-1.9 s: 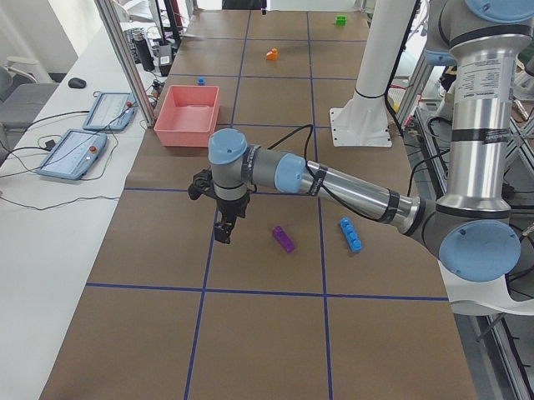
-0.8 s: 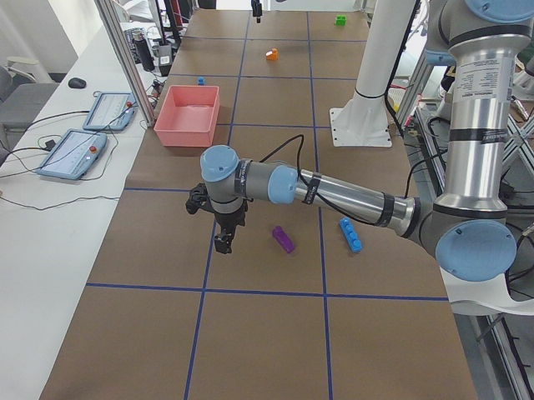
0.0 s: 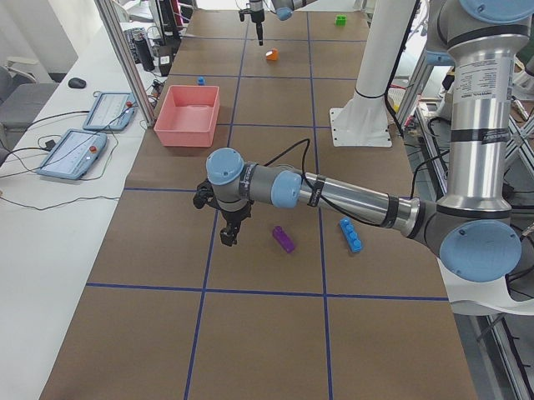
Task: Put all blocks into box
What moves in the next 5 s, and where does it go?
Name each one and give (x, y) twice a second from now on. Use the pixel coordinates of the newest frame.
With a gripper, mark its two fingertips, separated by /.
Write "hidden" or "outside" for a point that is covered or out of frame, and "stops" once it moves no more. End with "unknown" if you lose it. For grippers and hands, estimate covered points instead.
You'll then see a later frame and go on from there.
orange block: (272, 55) (272, 55) (272, 55) (254, 61) (232, 67) (213, 75) (206, 88) (201, 100) (202, 108) (203, 113) (203, 113)
purple block: (284, 239) (284, 239) (284, 239) (284, 239) (284, 239) (284, 238) (284, 234) (277, 214) (251, 152) (228, 114) (211, 120)
robot's left gripper: (234, 242)/(247, 218) (237, 232)/(249, 209) (241, 226)/(254, 205) (255, 233)/(272, 216) (272, 236)/(289, 221) (273, 240)/(290, 227) (277, 240)/(287, 232) (273, 218)/(279, 213) (248, 152)/(252, 146) (219, 108)/(221, 102) (187, 107)/(188, 101)
robot's right gripper: (262, 45)/(262, 39) (271, 55)/(270, 48) (275, 59)/(274, 52) (261, 52)/(261, 50) (230, 57)/(231, 55) (212, 77)/(215, 74) (207, 92)/(210, 89) (200, 99)/(204, 95) (192, 86)/(201, 80) (198, 71)/(205, 64) (200, 74)/(208, 66)

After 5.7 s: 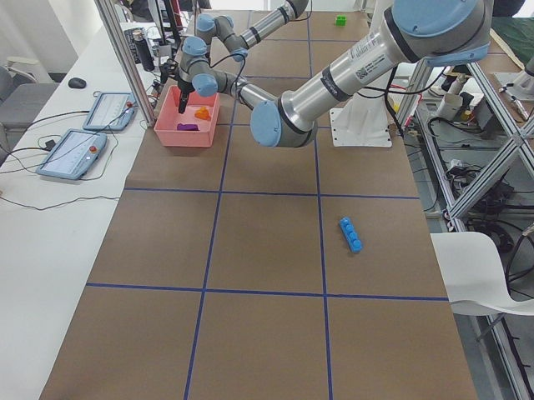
small blue block: hidden hidden hidden (193, 68) (193, 87) (191, 104) (189, 121) stops
long blue block: (350, 235) (350, 235) (350, 235) (350, 235) (350, 235) (350, 235) (350, 235) (350, 235) (350, 235) (347, 224) (340, 206)
robot's left gripper: (181, 113)/(184, 98) (182, 110)/(185, 95) (197, 120)/(201, 104) (220, 147)/(224, 128) (252, 181)/(260, 163) (289, 213)/(303, 199) (315, 221)/(332, 209) (331, 226)/(350, 216) (340, 230)/(359, 221) (344, 231)/(354, 226) (336, 208)/(343, 203)
robot's right gripper: (196, 83)/(205, 76) (201, 88)/(207, 83) (197, 76)/(200, 74) (193, 70)/(197, 67) (193, 91)/(197, 88) (191, 90)/(200, 84) (217, 54)/(226, 47) (256, 32)/(260, 24) (273, 26)/(275, 17) (291, 18)/(292, 10) (311, 15)/(310, 8)

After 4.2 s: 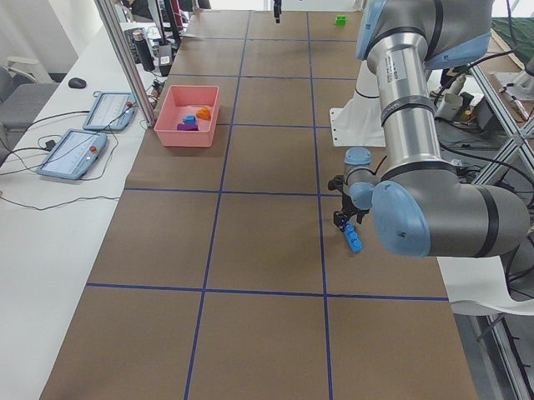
long blue block: (350, 235) (344, 217) (332, 195) (272, 134) (224, 102) (186, 94) (181, 102) (180, 113) (180, 122) stops
green block: (340, 20) (340, 20) (340, 20) (340, 20) (340, 20) (340, 20) (316, 15) (288, 10) (265, 6) hidden hidden
robot's left gripper: (341, 231)/(358, 223) (345, 226)/(352, 223) (320, 191)/(326, 186) (263, 135)/(268, 130) (214, 102)/(217, 97) (175, 96)/(177, 90) (170, 103)/(172, 94) (181, 94)/(185, 78) (210, 104)/(213, 87) (209, 131)/(218, 116) (198, 168)/(212, 152)
robot's right gripper: (280, 22)/(282, 14) (299, 17)/(299, 9) (317, 14)/(316, 7) (333, 16)/(331, 10) (342, 22)/(341, 16) (344, 22)/(344, 17) (335, 16)/(335, 14) (306, 3)/(307, 1) (259, 13)/(260, 11) (227, 48)/(230, 45) (201, 78)/(204, 76)

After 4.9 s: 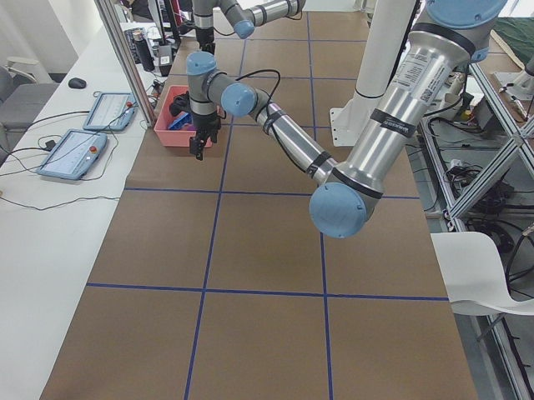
robot's left gripper: (200, 159)/(213, 143) (195, 188)/(210, 170) (194, 202)/(210, 183) (190, 219)/(206, 198) (193, 235)/(208, 211) (204, 246)/(216, 220) (214, 256)/(224, 230) (215, 258)/(225, 232) (220, 262)/(230, 235) (227, 260)/(235, 233) (226, 258)/(235, 231)
robot's right gripper: (207, 72)/(210, 69) (195, 91)/(198, 88) (197, 82)/(205, 76) (220, 41)/(226, 37) (255, 18)/(256, 13) (268, 6)/(267, 0) stops

